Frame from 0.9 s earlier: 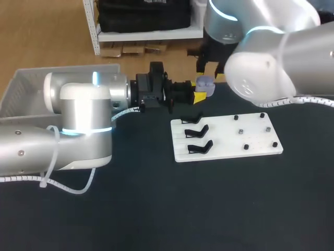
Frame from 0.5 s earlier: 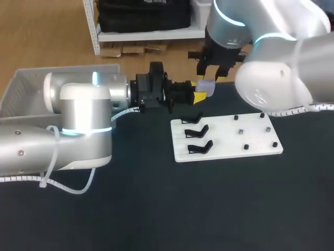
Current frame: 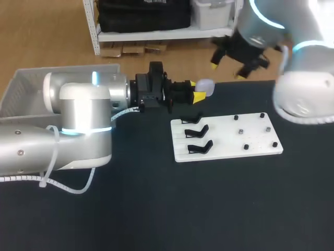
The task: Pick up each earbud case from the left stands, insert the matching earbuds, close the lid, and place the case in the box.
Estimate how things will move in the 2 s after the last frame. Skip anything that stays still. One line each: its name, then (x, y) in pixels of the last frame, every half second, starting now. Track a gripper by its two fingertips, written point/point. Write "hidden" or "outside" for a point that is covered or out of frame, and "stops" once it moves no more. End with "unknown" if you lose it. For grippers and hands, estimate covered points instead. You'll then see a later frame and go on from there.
lavender earbud case: (205, 87) (156, 68) (139, 80) (122, 91) (105, 102)
robot's left gripper: (203, 88)/(204, 93) (153, 69)/(155, 74) (88, 72)/(91, 77) (88, 94)/(92, 98) (91, 80)/(103, 96)
robot's right gripper: (218, 69)/(237, 78) (230, 75)/(258, 92) stops

